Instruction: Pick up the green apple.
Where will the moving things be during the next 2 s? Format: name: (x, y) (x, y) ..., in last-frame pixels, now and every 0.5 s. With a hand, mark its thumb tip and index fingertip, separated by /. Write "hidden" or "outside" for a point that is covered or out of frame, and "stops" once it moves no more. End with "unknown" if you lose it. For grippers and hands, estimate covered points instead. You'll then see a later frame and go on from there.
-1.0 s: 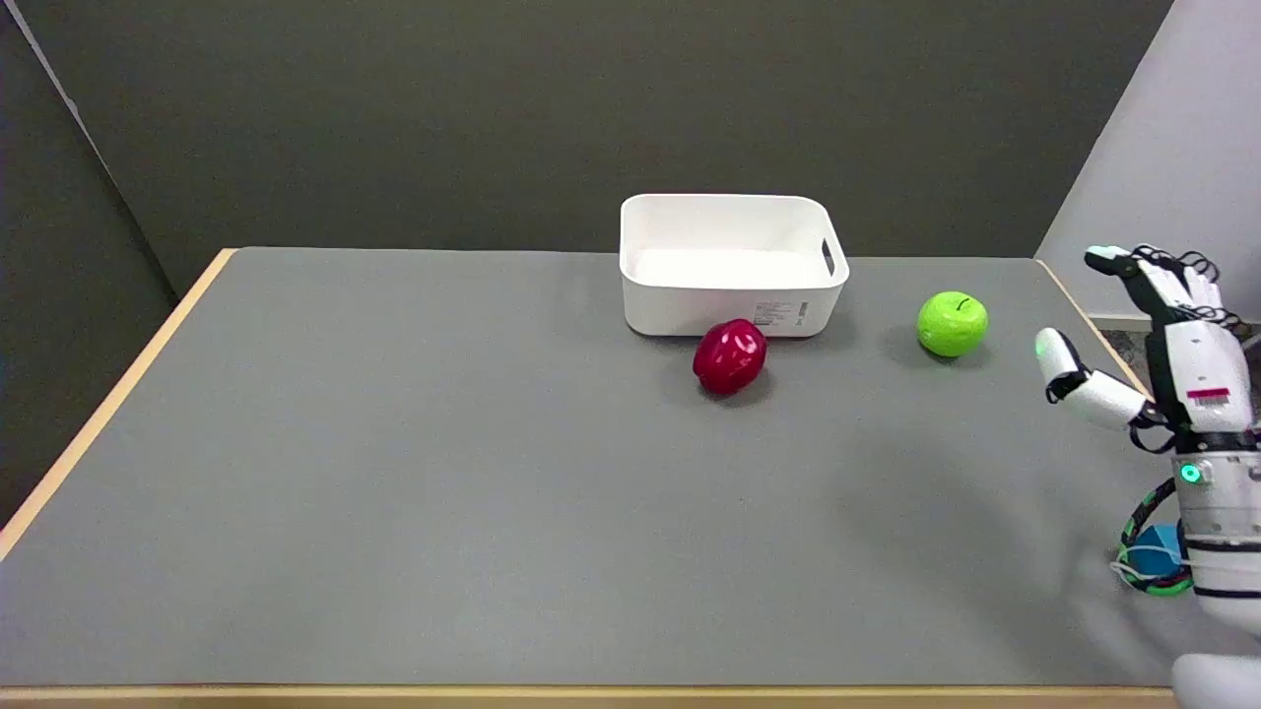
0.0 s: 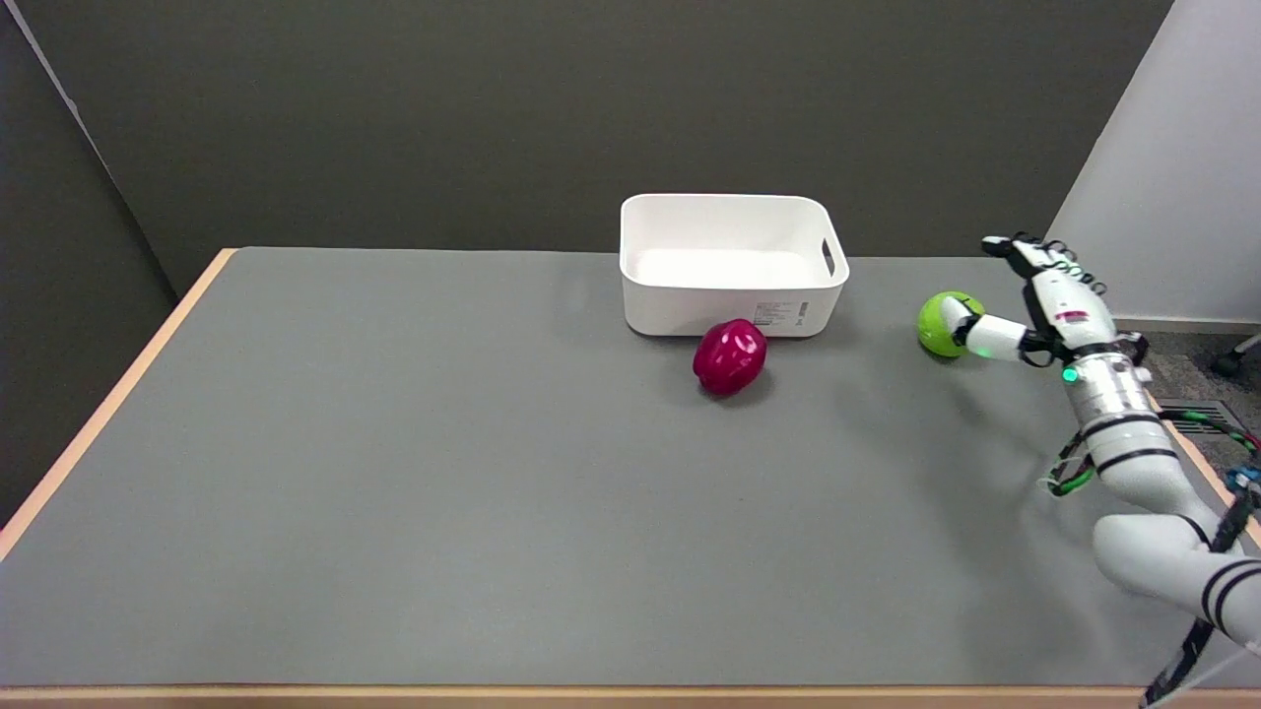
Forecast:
green apple: (952, 323) (952, 323) (950, 324) (944, 330) (936, 345)
white five-fingered robot hand: (948, 303)/(985, 246) (917, 318)/(943, 260) (915, 336)/(931, 278) (912, 345)/(926, 293) (889, 360)/(928, 313)

